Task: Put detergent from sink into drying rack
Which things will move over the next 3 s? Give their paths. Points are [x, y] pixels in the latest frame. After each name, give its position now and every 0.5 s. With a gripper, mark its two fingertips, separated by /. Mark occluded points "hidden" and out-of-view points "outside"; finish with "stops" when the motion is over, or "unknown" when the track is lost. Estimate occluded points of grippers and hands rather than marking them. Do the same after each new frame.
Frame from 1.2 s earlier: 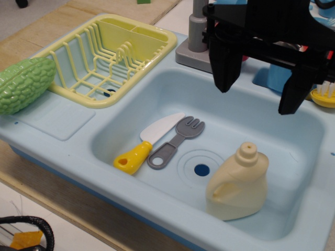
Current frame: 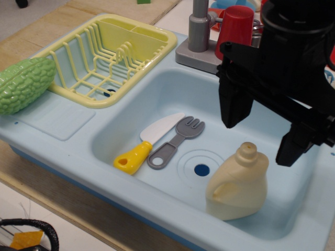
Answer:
cream detergent bottle: [238, 186] [238, 186] [238, 186] [228, 149] [183, 72] [120, 18] [91, 3]
black robot gripper: [229, 127]/[283, 165] [219, 155]/[271, 191] [217, 167]/[256, 195] [208, 133]/[242, 156] [163, 54]/[196, 75] outside outside

